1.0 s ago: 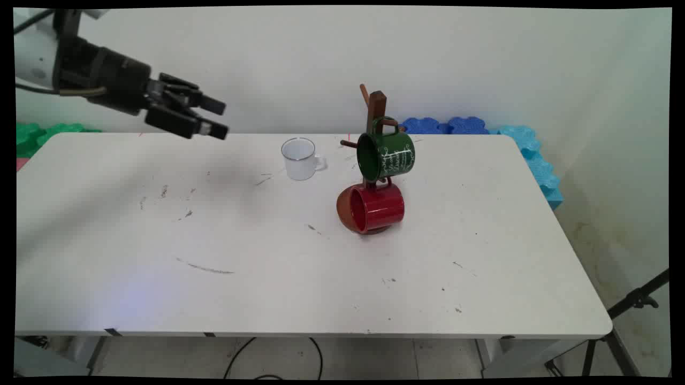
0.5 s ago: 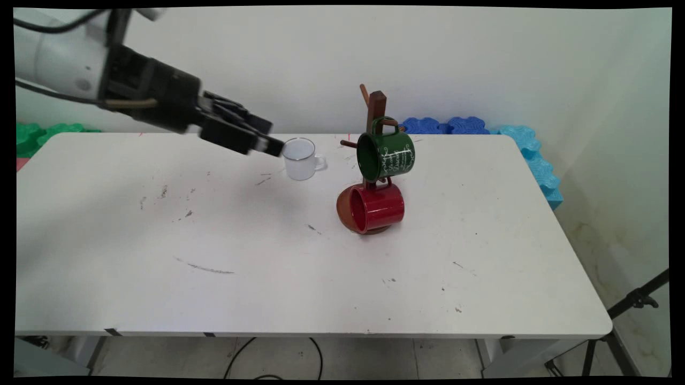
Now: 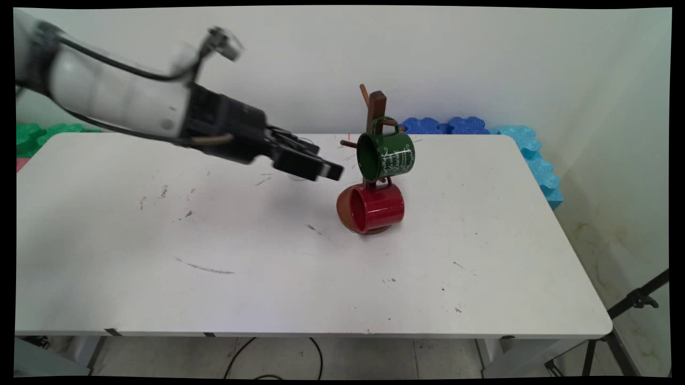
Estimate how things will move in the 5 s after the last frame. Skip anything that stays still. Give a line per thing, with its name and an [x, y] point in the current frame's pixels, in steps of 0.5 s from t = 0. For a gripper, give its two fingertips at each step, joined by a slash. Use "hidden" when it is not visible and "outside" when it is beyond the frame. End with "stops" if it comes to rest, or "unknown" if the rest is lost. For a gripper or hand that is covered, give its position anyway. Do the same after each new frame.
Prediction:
green mug: [385, 153] [385, 153] [385, 153] [386, 153] [390, 151] [393, 152] [396, 152] [385, 146] [354, 130] [308, 116] [277, 131]
robot gripper: [341, 173]/[318, 150] [379, 182]/[353, 159] [398, 182]/[374, 159] [408, 175]/[388, 159] [406, 168]/[399, 161] [410, 169]/[403, 162] [414, 170]/[407, 163] [402, 165]/[395, 158] [369, 151]/[363, 144] [317, 141]/[314, 133] [283, 156]/[282, 148]

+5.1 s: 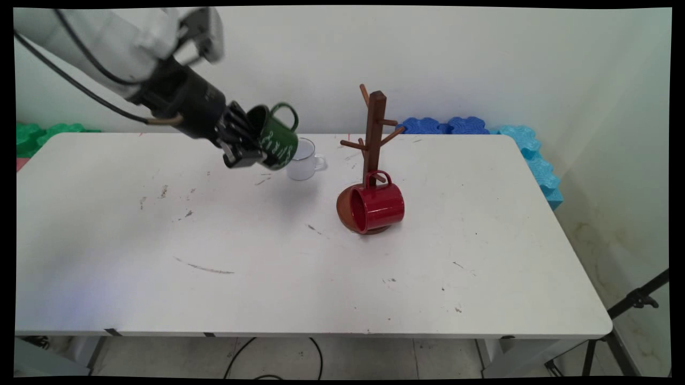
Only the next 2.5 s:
green mug: [271, 137] [271, 159] [274, 176] [280, 182] [285, 188] [289, 194]
robot gripper: [275, 161]/[275, 153] [273, 182]/[274, 174] [274, 196]/[275, 188] [279, 201]/[280, 194] [284, 206]/[285, 199] [286, 211]/[287, 204]

